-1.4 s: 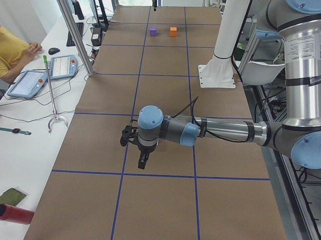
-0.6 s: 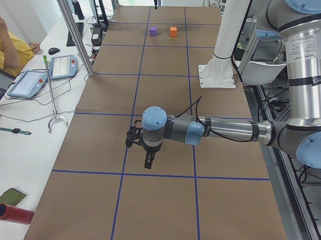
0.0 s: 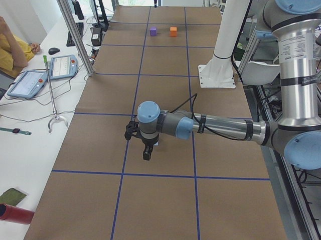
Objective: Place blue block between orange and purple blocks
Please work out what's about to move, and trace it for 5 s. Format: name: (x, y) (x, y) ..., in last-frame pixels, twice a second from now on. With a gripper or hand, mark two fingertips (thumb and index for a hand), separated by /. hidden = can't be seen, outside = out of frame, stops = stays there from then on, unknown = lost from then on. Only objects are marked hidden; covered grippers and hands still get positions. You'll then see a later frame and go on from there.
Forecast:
light blue block: (154, 139) (154, 139) (154, 139) (154, 139) (154, 138) (154, 136) (155, 111) (158, 78) (158, 64) (158, 61) (158, 61)
robot's left gripper: (148, 153)/(152, 138) (150, 144)/(153, 130) (151, 144)/(154, 131) (149, 144)/(152, 132) (151, 144)/(153, 132) (153, 143)/(154, 135) (152, 115)/(152, 108) (158, 79)/(157, 74) (157, 65)/(157, 61) (159, 64)/(159, 59) (157, 60)/(158, 53)
robot's right gripper: (156, 8)/(156, 4) (157, 8)/(156, 5) (157, 9)/(157, 5) (157, 9)/(157, 6) (157, 10)/(157, 6) (158, 11)/(157, 7) (158, 11)/(157, 8) (158, 12)/(157, 8) (158, 13)/(158, 10) (159, 15)/(158, 12) (158, 18)/(157, 16)

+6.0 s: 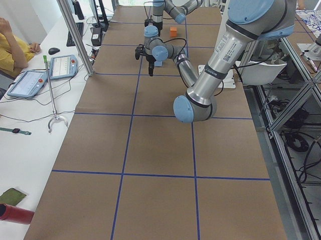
light blue block: (158, 61) hidden hidden hidden hidden hidden (159, 25) (160, 26) (160, 27) (161, 29) (161, 31)
hand on the left: (3, 22)/(0, 18) (16, 34)/(17, 34) (29, 46)/(34, 49) (31, 46)/(35, 50) (33, 47)/(37, 51) (34, 48)/(38, 51) (34, 48)/(38, 52) (33, 47)/(37, 51) stops
robot's right gripper: (158, 49)/(159, 44) (158, 58)/(160, 52) (157, 63)/(158, 57) (157, 65)/(158, 59) (158, 60)/(159, 56) (157, 39)/(158, 36) (159, 29)/(159, 26) (160, 30)/(161, 27) (160, 31)/(161, 28) (160, 33)/(161, 30) (160, 34)/(161, 31)

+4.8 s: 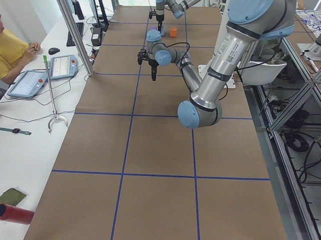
hand on the left: (32, 47)/(36, 49) (32, 47)/(36, 50) (33, 47)/(37, 50) (33, 47)/(37, 50) (34, 47)/(38, 50) (28, 43)/(31, 45) (10, 32)/(9, 30) (4, 29)/(2, 26) (9, 31)/(8, 30) (18, 35)/(20, 36) (26, 39)/(31, 43)
robot's left gripper: (154, 81)/(155, 71) (154, 80)/(155, 71) (154, 80)/(155, 71) (154, 80)/(155, 70) (153, 80)/(154, 70) (150, 92)/(153, 82) (141, 121)/(148, 109) (136, 146)/(145, 132) (140, 152)/(147, 137) (143, 154)/(149, 138) (148, 157)/(153, 141)
robot's right gripper: (160, 34)/(161, 31) (161, 35)/(162, 32) (162, 35)/(162, 31) (163, 33)/(163, 28) (163, 21)/(164, 18) (161, 12)/(162, 9) (159, 7)/(159, 4) (157, 6)/(158, 3) (158, 6)/(158, 3) (155, 5)/(154, 1) (155, 4)/(154, 0)

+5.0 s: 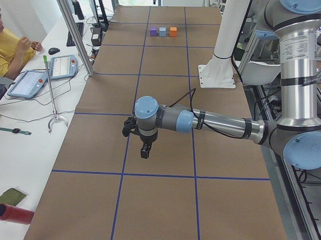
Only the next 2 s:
hand on the left: (26, 39)/(31, 43) (30, 42)/(35, 45) (34, 44)/(39, 47) stops
robot's left gripper: (148, 157)/(153, 141) (148, 155)/(154, 139) (145, 146)/(151, 131) (147, 145)/(152, 130) (148, 146)/(153, 131)

